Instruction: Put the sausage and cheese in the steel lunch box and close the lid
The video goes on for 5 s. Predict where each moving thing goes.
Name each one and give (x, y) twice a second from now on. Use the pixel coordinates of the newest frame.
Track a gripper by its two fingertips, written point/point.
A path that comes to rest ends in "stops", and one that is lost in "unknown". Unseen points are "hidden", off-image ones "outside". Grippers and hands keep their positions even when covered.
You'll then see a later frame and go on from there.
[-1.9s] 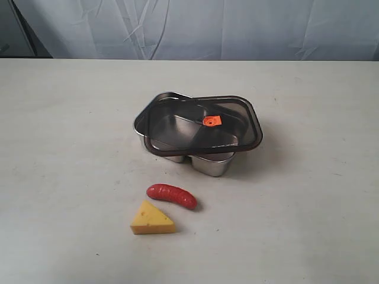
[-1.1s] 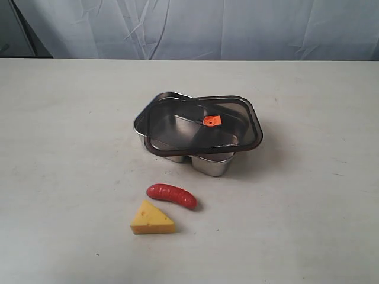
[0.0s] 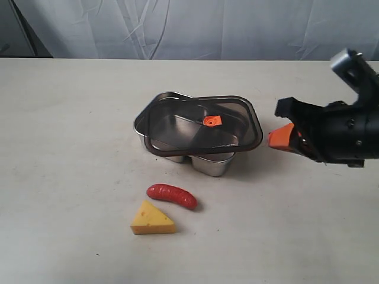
transparent lid with orange valve: (203, 125) (203, 125) (203, 125) (203, 125) (201, 106) (198, 87) (196, 67) (300, 66) (307, 139) (302, 190) (301, 193)
robot's right gripper: (274, 138)/(274, 138) (290, 120)/(290, 120) (269, 123)/(275, 141) (255, 125)/(267, 148) (249, 131)/(254, 139) (238, 118)/(240, 123) (251, 70)/(255, 73) (353, 41)/(357, 37) (337, 156)/(338, 153) (280, 221)/(289, 207) (200, 202)/(216, 181)

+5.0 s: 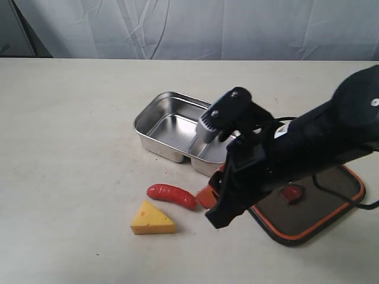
steel two-compartment lunch box: (191, 134) (191, 134) (191, 134) (191, 134) (191, 134) (191, 134) (191, 134) (191, 134) (184, 152) stops
red sausage: (172, 195) (172, 195) (173, 193) (162, 165) (160, 135) (164, 125) (168, 137) (168, 138) (166, 161) (167, 164) (167, 164)
robot's right gripper: (200, 202)/(216, 181) (174, 203)/(188, 183) (176, 207)/(187, 189) (172, 191)/(182, 176) (157, 116)/(171, 107) (167, 135)/(180, 128) (165, 137)/(183, 127) (172, 149)/(172, 149) (172, 175)/(172, 175) (163, 145)/(163, 145) (150, 183)/(150, 183)

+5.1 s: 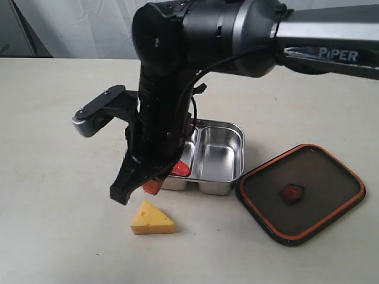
transparent lid with orange valve: (301, 193) (301, 193) (301, 193) (301, 193) (301, 193) (301, 193) (301, 193) (301, 193) (303, 194) (312, 195) (320, 177)
yellow cheese wedge: (152, 220) (152, 220) (152, 220) (151, 212) (166, 158) (219, 153) (219, 158) stops
robot's right gripper: (149, 189)/(149, 189) (148, 236)/(166, 205) (142, 241)/(164, 205) (147, 241)/(160, 222) (172, 154)/(188, 139) (210, 163)/(226, 153) (207, 147)/(231, 132) (222, 125)/(252, 111) (258, 221)/(286, 205) (267, 233)/(273, 230) (269, 208)/(276, 205)

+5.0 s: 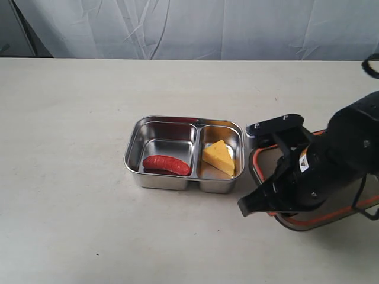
transparent lid with orange valve: (320, 177) (285, 107) (221, 71) (162, 58) (126, 60) (105, 62) (88, 62) (88, 56) (66, 43) (41, 42) (50, 67)
robot's left gripper: outside outside outside outside (71, 115)/(76, 120) (74, 111)/(95, 141) (68, 99)/(89, 126) (64, 103)/(77, 116) (25, 76)/(36, 84) outside/(7, 83) (14, 102)/(25, 108)
robot's right gripper: (269, 208)/(276, 205) (238, 112)/(246, 111) (190, 85)/(197, 86) (119, 83)/(126, 84) (112, 55)/(117, 59) (73, 46)/(81, 50) (34, 62)/(44, 67) (17, 79)/(28, 83) outside (103, 69)/(103, 69) (123, 61)/(123, 61)

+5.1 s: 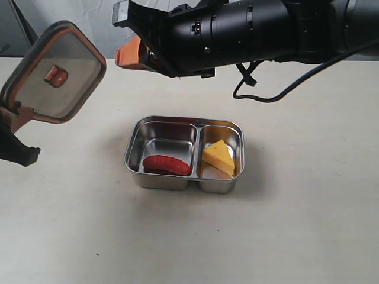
transparent lid with orange valve: (54, 73) (71, 80) (79, 77) (87, 75) (100, 66) (143, 45) (196, 39) (200, 56) (165, 37) (152, 56) (169, 48)
robot's left gripper: (19, 105)/(30, 112) (42, 110)/(51, 117) (49, 104)/(57, 113) (49, 101)/(57, 111) (63, 102)/(79, 122) (58, 100)/(80, 124) (53, 96)/(77, 116) (39, 96)/(45, 99) (45, 98)/(45, 98) stops
robot's right gripper: (123, 59)/(123, 59) (77, 61)/(110, 95) (35, 63)/(69, 93) (48, 85)/(59, 93) (74, 77)/(84, 84) (126, 49)/(135, 56) (196, 44)/(201, 51) (195, 56)/(200, 65) (153, 51)/(161, 56) (150, 96)/(160, 96) (156, 94)/(166, 89)

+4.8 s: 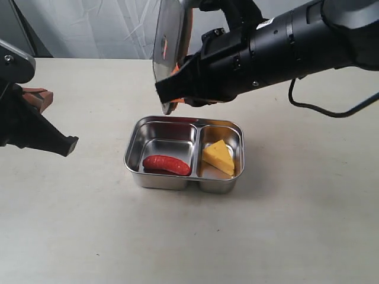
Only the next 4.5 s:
transparent lid with orange valve: (172, 49) (165, 46) (184, 34) (161, 44) (163, 82) (168, 100) (180, 87) (146, 77) (120, 86) (155, 87)
robot's right gripper: (160, 92)/(170, 89) (159, 101)/(169, 94) (165, 84)/(177, 78) (140, 99)/(152, 95) (147, 128)/(156, 124) (195, 109)/(198, 109) (197, 110)/(201, 112) (117, 106)/(125, 105) (123, 134)/(132, 131) (163, 134)/(168, 130)

